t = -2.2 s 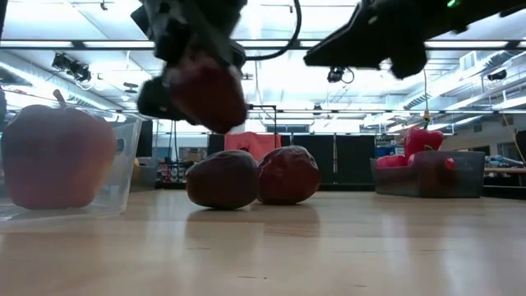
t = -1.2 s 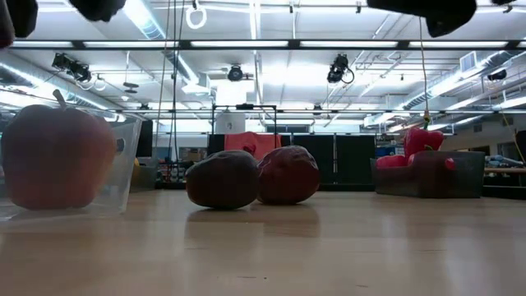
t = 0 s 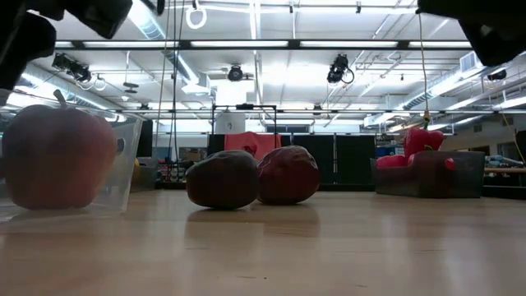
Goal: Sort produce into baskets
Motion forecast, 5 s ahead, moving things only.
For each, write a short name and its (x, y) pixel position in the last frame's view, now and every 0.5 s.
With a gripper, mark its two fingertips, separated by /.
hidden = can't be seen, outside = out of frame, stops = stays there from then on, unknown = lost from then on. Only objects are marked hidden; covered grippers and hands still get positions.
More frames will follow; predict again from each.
dark brownish fruit: (223, 179) (223, 179) (223, 179) (210, 180) (217, 180) (213, 170) (174, 117) (78, 44) (18, 42) hidden hidden
robot's left gripper: outside (172, 60)/(178, 33) (243, 120)/(244, 119) (233, 168)/(237, 172) (211, 179)/(214, 186) (225, 188)/(230, 195) (211, 128)/(214, 121) (86, 66)/(71, 51) (8, 88)/outside (0, 94)/outside (135, 103)/(130, 92)
robot's right gripper: outside/(419, 7) outside/(414, 32) outside/(424, 30) (459, 16)/(422, 59) (407, 41)/(393, 70) (404, 40)/(394, 71) (399, 42)/(394, 69) (384, 44)/(385, 66) (371, 51)/(375, 72) (353, 61)/(362, 75) (329, 101)/(338, 114)

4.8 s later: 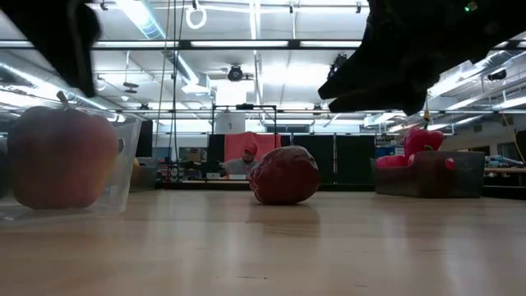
wrinkled red fruit: (285, 175) (285, 175) (278, 176) (269, 176) (251, 175) (244, 174) stops
bright red round fruit: hidden hidden hidden hidden (271, 179) (271, 179) (271, 179) (270, 178) (269, 176) (248, 150) (185, 78)
robot's left gripper: (89, 98)/(74, 88) (217, 98)/(223, 79) (278, 131)/(294, 126) (290, 162)/(303, 165) (291, 164)/(299, 165) (277, 141)/(284, 145) (266, 155)/(289, 145) (263, 172)/(287, 165) (262, 184)/(283, 181) (252, 158)/(265, 158) (211, 91)/(222, 86)
robot's right gripper: (321, 95)/(331, 109) (361, 143)/(370, 147) (388, 170)/(398, 168) (401, 180)/(411, 176) (407, 178)/(418, 176) (407, 178)/(419, 177) (400, 172)/(412, 170) (401, 175)/(412, 173) (404, 174)/(413, 172) (403, 173)/(413, 172) (397, 166)/(406, 165)

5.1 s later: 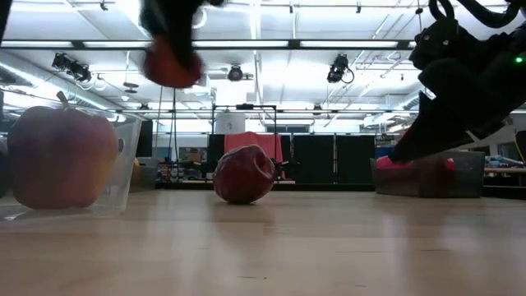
wrinkled red fruit: (244, 174) (244, 174) (244, 174) (244, 174) (244, 174) (244, 174) (244, 174) (243, 175) (214, 137) (104, 49) (2, 2)
bright red round fruit: (173, 63) (107, 75) (41, 86) (3, 92) stops
robot's left gripper: (185, 76)/(195, 72) (39, 53)/(31, 37) outside (3, 92)/outside (119, 47)/(98, 22) (239, 71)/(215, 78) (264, 139)/(234, 150) (259, 176)/(231, 190) (242, 166)/(229, 174) (109, 59)/(95, 33) outside
robot's right gripper: (392, 161)/(402, 160) (370, 150)/(382, 152) (345, 132)/(357, 139) (339, 126)/(349, 137) (343, 123)/(352, 135) (357, 128)/(363, 143) (381, 130)/(382, 144) (385, 130)/(385, 144) (377, 124)/(380, 139) (360, 113)/(367, 127) (328, 98)/(338, 121)

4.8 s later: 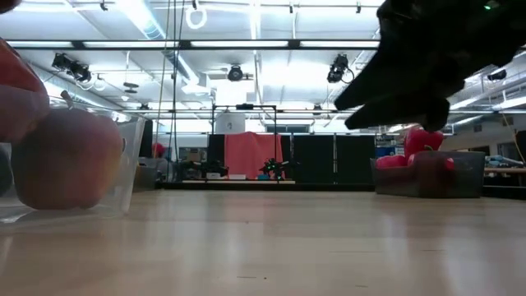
clear plastic basket: (61, 160) (65, 160) (68, 160) (68, 160) (63, 160) (62, 160) (62, 160) (60, 160) (45, 161) (22, 162) (12, 163)
red-yellow apple with stem: (67, 159) (71, 159) (76, 159) (76, 159) (71, 159) (70, 159) (70, 159) (69, 159) (48, 159) (16, 159) (2, 159)
robot's left gripper: outside outside outside outside outside outside (222, 26)/outside (198, 143)/(180, 135) (113, 143)/(91, 160) (87, 123)/(63, 143) (185, 74)/(185, 83)
robot's right gripper: (339, 109)/(349, 127) (305, 101)/(314, 127) (205, 101)/(217, 135) (177, 136)/(196, 157) (121, 85)/(143, 107) (152, 106)/(175, 116) (275, 137)/(284, 134) (353, 162)/(361, 162) (356, 153)/(364, 155) (357, 149)/(364, 151) (354, 94)/(362, 101)

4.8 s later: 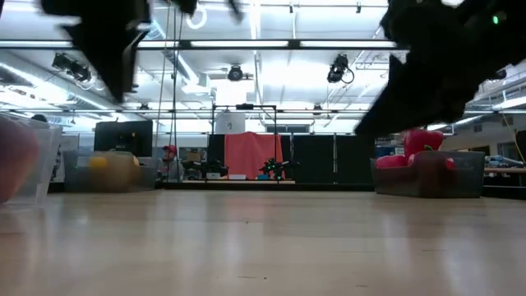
robot's left gripper: (123, 94)/(110, 109) (274, 60)/(285, 60) (328, 72)/(333, 69) (253, 59)/(255, 53) (188, 30)/(186, 21) (171, 58)/(167, 50) (170, 59)/(168, 53) (164, 57)/(160, 49) (156, 65)/(151, 57) (147, 68)/(141, 62) (147, 78)/(143, 72)
robot's right gripper: (357, 139)/(365, 142) (367, 56)/(370, 59) (398, 36)/(398, 36) (414, 60)/(414, 60) (424, 7)/(423, 8) (438, 38)/(437, 39) (433, 20)/(433, 21) (419, 44)/(419, 44) (415, 52)/(415, 52) (419, 54)/(418, 55) (411, 62)/(411, 63)

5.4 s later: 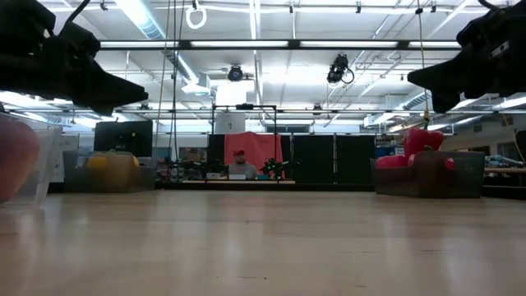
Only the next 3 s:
robot's right gripper: (408, 77)/(408, 77) (407, 92)/(407, 92) (402, 89)/(401, 91) stops

